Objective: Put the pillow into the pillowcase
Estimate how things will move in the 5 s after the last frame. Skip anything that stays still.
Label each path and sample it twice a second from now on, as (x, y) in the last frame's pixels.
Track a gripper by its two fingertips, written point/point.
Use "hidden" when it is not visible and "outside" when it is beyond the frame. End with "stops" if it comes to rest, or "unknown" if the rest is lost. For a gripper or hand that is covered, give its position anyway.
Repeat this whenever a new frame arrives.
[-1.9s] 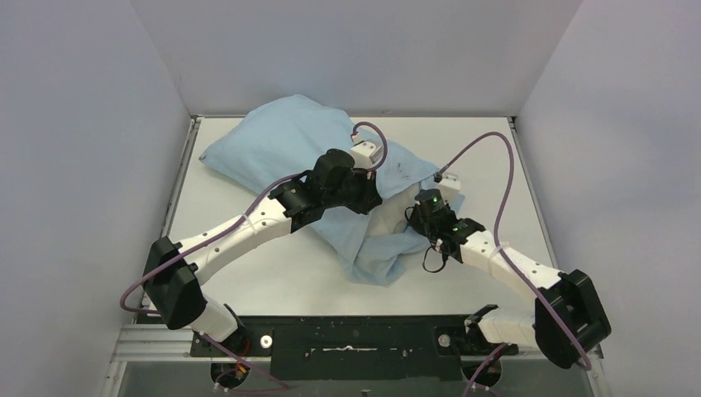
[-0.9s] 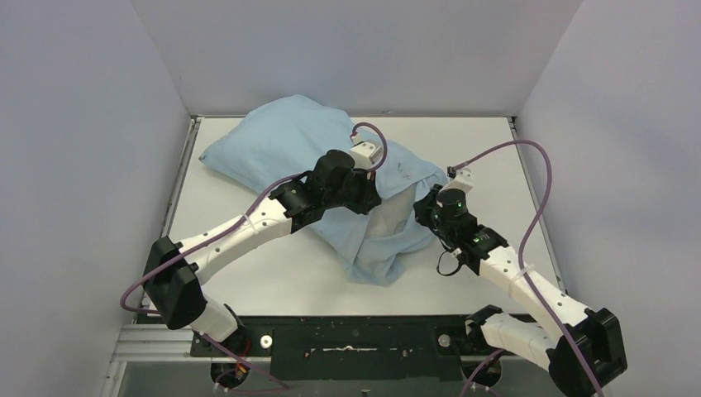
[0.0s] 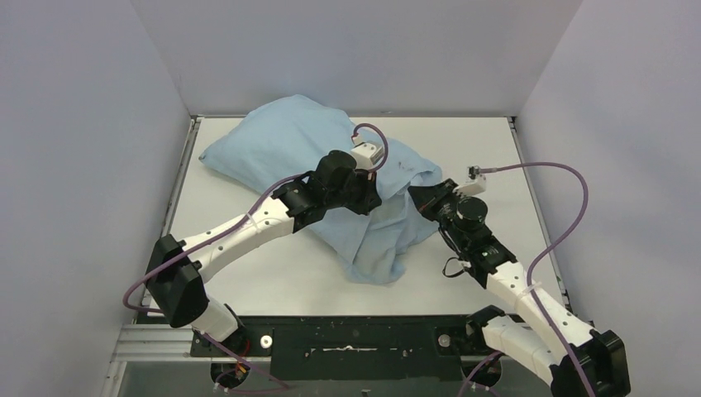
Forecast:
robot's left gripper: (379, 201)/(379, 201) (384, 198)/(384, 198) (381, 197)/(381, 197) (386, 215)/(387, 215) (386, 232)/(390, 234) (390, 239)/(393, 241) (374, 231)/(381, 234) (312, 198)/(334, 201) (277, 206)/(298, 198) (264, 211)/(284, 199) (261, 218)/(279, 203)
robot's right gripper: (410, 188)/(410, 188) (390, 182)/(390, 182) (389, 150)/(389, 150) (400, 164)/(405, 168) (409, 168)/(421, 176) (432, 162)/(432, 162) (435, 181)/(448, 188) (413, 213)/(430, 216) (373, 271)/(395, 262) (365, 273)/(387, 261) (384, 260)/(387, 259)

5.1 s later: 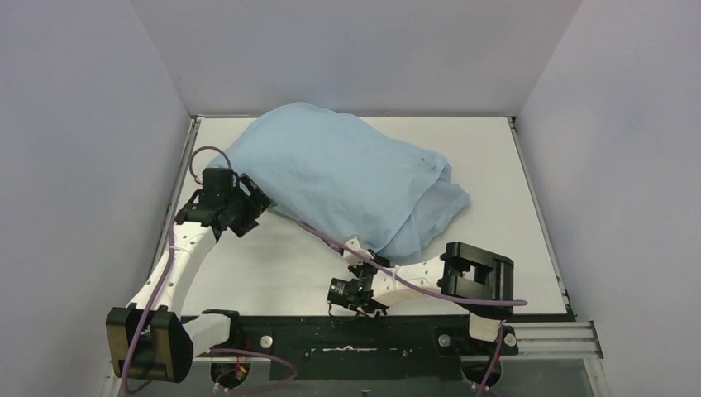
blue and green pillowcase: (338, 180) (346, 174) (348, 173) (350, 171) (339, 178) (351, 194) (366, 177) (370, 172) (372, 173) (387, 172) (387, 179)
robot's left gripper: (257, 221)/(274, 204) (242, 201)/(252, 177) (250, 192)/(259, 170) (256, 176)/(256, 176) (258, 101)/(258, 101) (276, 109)/(276, 109) (272, 71)/(291, 64) (265, 146)/(285, 143) (290, 159)/(294, 158) (305, 151)/(305, 151) (291, 169)/(305, 168)
robot's right gripper: (387, 258)/(387, 258) (394, 231)/(395, 230) (398, 228)/(398, 228) (408, 222)/(408, 222) (456, 179)/(457, 179) (462, 165)/(462, 165) (468, 138)/(491, 140) (453, 164)/(480, 170) (449, 184)/(471, 190) (471, 175)/(496, 183) (457, 182)/(483, 188)

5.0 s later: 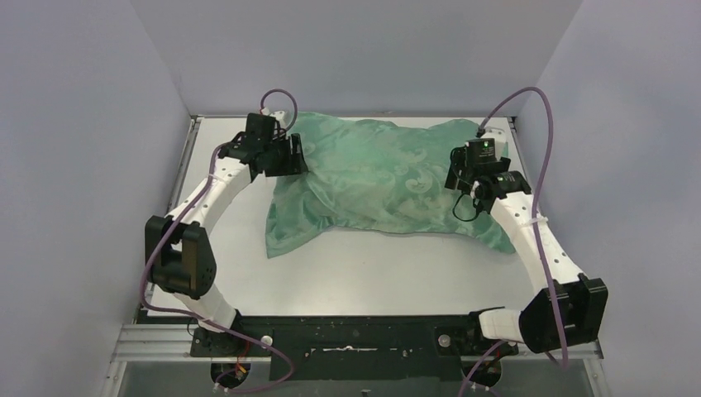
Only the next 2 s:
robot's left gripper: (290, 170)/(305, 169) (306, 170)/(326, 169) (300, 182)/(320, 177) (288, 169)/(314, 173) (290, 175)/(314, 186)
robot's right gripper: (456, 182)/(482, 188) (434, 175)/(467, 180) (442, 194)/(474, 200) (442, 189)/(477, 193) (452, 188)/(487, 193)

